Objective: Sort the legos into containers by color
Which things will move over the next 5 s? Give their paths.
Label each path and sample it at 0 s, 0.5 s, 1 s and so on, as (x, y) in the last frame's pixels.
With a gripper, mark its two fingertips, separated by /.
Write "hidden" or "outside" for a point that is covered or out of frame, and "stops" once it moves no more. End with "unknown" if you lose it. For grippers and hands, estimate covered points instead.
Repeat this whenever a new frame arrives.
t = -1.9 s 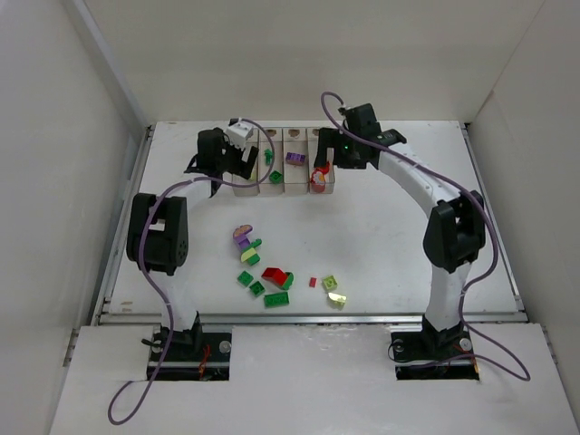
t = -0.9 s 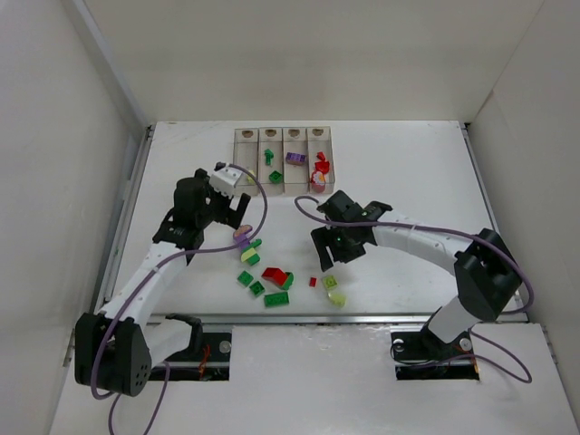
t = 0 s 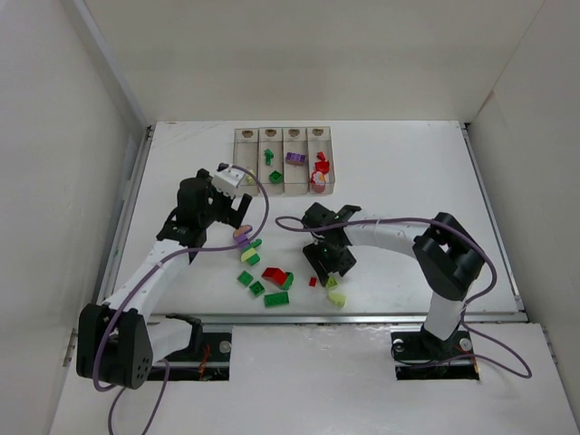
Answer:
lime square brick: (331, 282) (328, 263) (289, 203) hidden hidden hidden hidden (241, 173) stops
lime curved brick: (337, 299) (337, 299) (337, 299) (337, 299) (337, 299) (337, 299) (337, 299) (337, 299) (337, 299) (339, 301) (317, 230)
left gripper: (229, 193)/(249, 195) (238, 195)/(255, 203) (258, 172)/(279, 223) (280, 184)/(287, 205) (280, 184)/(288, 200) (239, 149)/(248, 149) (238, 143)/(257, 144) (227, 139)/(248, 139) (234, 168)/(253, 170) (230, 174)/(250, 175) (239, 176)/(257, 207)
right gripper: (324, 284)/(341, 275) (321, 267)/(334, 260) (282, 202)/(296, 199) (282, 196)/(295, 194) (282, 188)/(300, 192) (311, 162)/(336, 165) (315, 174)/(339, 173) (319, 264)/(339, 253) (317, 298)/(335, 283) (330, 300)/(341, 290) (311, 226)/(323, 223)

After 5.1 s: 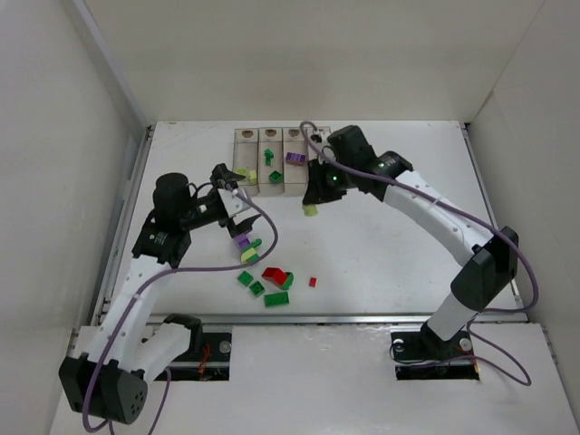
lime curved brick: (310, 208) (282, 204) (282, 203) hidden hidden hidden (246, 150) stops
left gripper: (242, 177)/(259, 216) (271, 183)/(279, 221) (276, 185)/(285, 212) (261, 172)/(269, 182) (242, 144)/(256, 145) (239, 130)/(258, 132) (230, 131)/(250, 132) (232, 160)/(252, 161) (230, 162)/(250, 163) stops
right gripper: (304, 204)/(317, 202) (278, 198)/(291, 197) (279, 196)/(294, 196) (293, 183)/(316, 185) (305, 172)/(331, 173) (305, 190)/(328, 186) (302, 270)/(320, 256) (301, 281)/(320, 271) (306, 286)/(319, 280) (305, 284)/(315, 278) (316, 221)/(326, 219)

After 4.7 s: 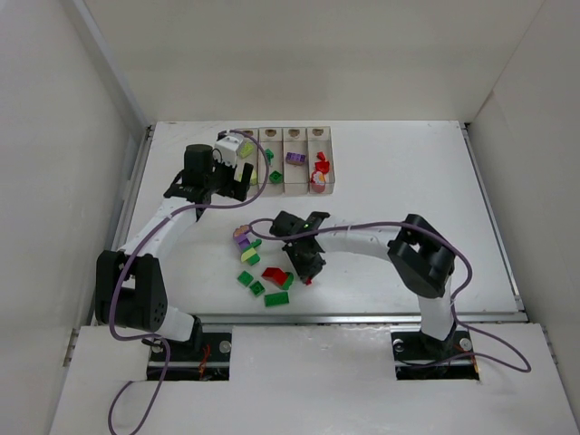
tiny red brick: (308, 281) hidden hidden (324, 160) (324, 160) (324, 160) (324, 160) hidden hidden (324, 160) (324, 160)
red sloped brick: (270, 273) (270, 273) (270, 273) (270, 273) (270, 273) (270, 273) hidden hidden (295, 141) (284, 134) (280, 130)
red block brick: (280, 277) (280, 277) (280, 277) (280, 277) (280, 277) (280, 277) hidden hidden (298, 154) hidden hidden
green rounded brick: (287, 281) (287, 281) (287, 281) (287, 281) (287, 281) (287, 281) (287, 282) (291, 240) (296, 181) (288, 155) hidden
left gripper: (230, 162)/(250, 164) (229, 165)/(249, 167) (224, 154)/(244, 156) (225, 150)/(245, 152) (209, 148)/(229, 150) (198, 161)/(218, 162) (198, 168)/(218, 169) (216, 165)/(235, 167) (240, 159)/(259, 163) (265, 146)/(281, 159) (271, 141)/(284, 154)
right gripper: (304, 282)/(313, 277) (326, 175)/(335, 175) (324, 156)/(334, 156) (317, 163)/(334, 162) (295, 237)/(310, 223) (277, 282)/(294, 264) (275, 289)/(288, 276) (281, 241)/(293, 236) (288, 172)/(301, 176) (284, 144)/(297, 152) (282, 140)/(295, 150)

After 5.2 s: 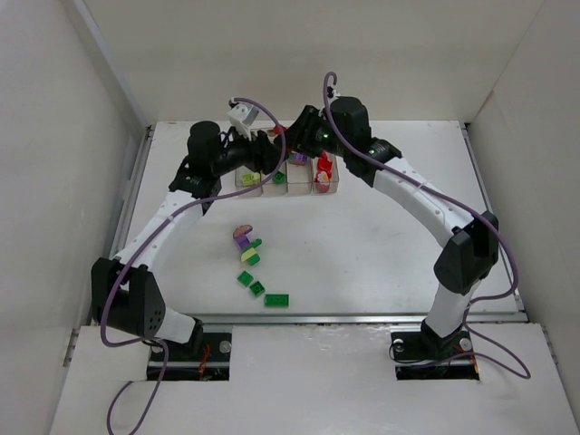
red sloped brick: (280, 130) (281, 132) (320, 105) (313, 113) (307, 145) (291, 186) (283, 197) (281, 200) (280, 200) (280, 198) (278, 193)
red block brick: hidden hidden (322, 119) (316, 126) (313, 153) (299, 192) (293, 201) stops
left gripper: (271, 140)/(283, 152) (274, 143)/(285, 155) (271, 148)/(281, 160) (266, 148)/(283, 152) (253, 149)/(266, 163) (269, 173)/(279, 201) (280, 187)/(287, 210) (280, 192)/(287, 212) (279, 192)/(286, 213) (276, 190)/(283, 210) (274, 186)/(281, 206)
right gripper: (282, 140)/(295, 150) (284, 142)/(296, 151) (313, 115)/(326, 124) (308, 124)/(321, 132) (306, 158)/(320, 163) (296, 199)/(312, 202) (291, 210)/(310, 214) (291, 215)/(310, 219) (290, 220)/(313, 228) (295, 211)/(316, 225) (294, 209)/(315, 215)

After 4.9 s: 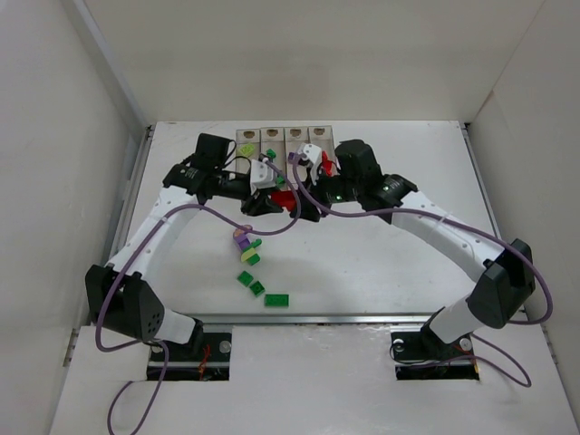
red sloped brick: (280, 198) (269, 172) (262, 153) (278, 155) (306, 149) (329, 146) (326, 150) stops
red block brick: (291, 202) hidden hidden (322, 166) (321, 165) (320, 164) (320, 164) hidden (319, 162) stops
left gripper: (276, 190)/(283, 210) (263, 167)/(272, 185) (254, 150)/(264, 166) (269, 149)/(278, 167) (298, 142)/(307, 160) (321, 134)/(330, 155) (309, 130)/(323, 140) (252, 110)/(274, 111) (209, 191)/(229, 192) (195, 192)/(216, 192) (189, 191)/(210, 191)
right gripper: (292, 213)/(314, 219) (304, 187)/(320, 191) (315, 166)/(326, 167) (326, 162)/(338, 163) (344, 159)/(358, 161) (359, 156)/(376, 161) (363, 158)/(381, 162) (326, 196)/(345, 187) (290, 270)/(303, 251) (287, 310)/(295, 290) (282, 311)/(289, 299)

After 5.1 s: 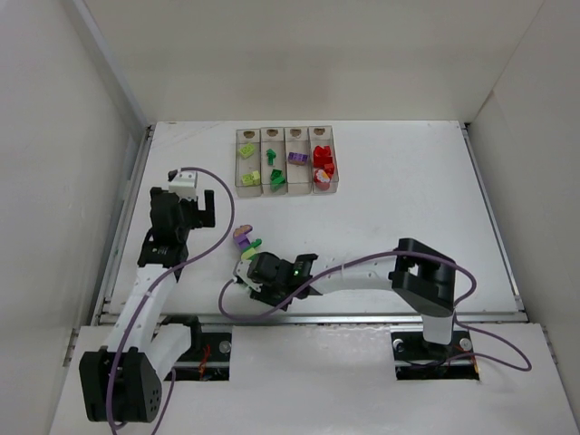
green square brick: hidden (256, 287) (256, 287) (256, 287) (256, 287) hidden hidden hidden hidden (274, 178) hidden
left gripper: (188, 190)/(209, 190) (184, 189)/(205, 188) (177, 190)/(198, 188) (173, 190)/(194, 188) (173, 191)/(194, 188) (177, 193)/(198, 192) (179, 197)/(201, 196) (188, 200)/(209, 200) (201, 207)/(220, 212) (232, 220)/(239, 253) (256, 253)/(239, 289)
right gripper: (281, 309)/(288, 299) (287, 228)/(298, 224) (274, 193)/(290, 192) (265, 167)/(285, 167) (259, 255)/(274, 238) (259, 304)/(272, 287) (258, 266)/(269, 260) (263, 190)/(274, 188) (264, 168)/(279, 168) (268, 174)/(287, 172) (279, 199)/(297, 194)

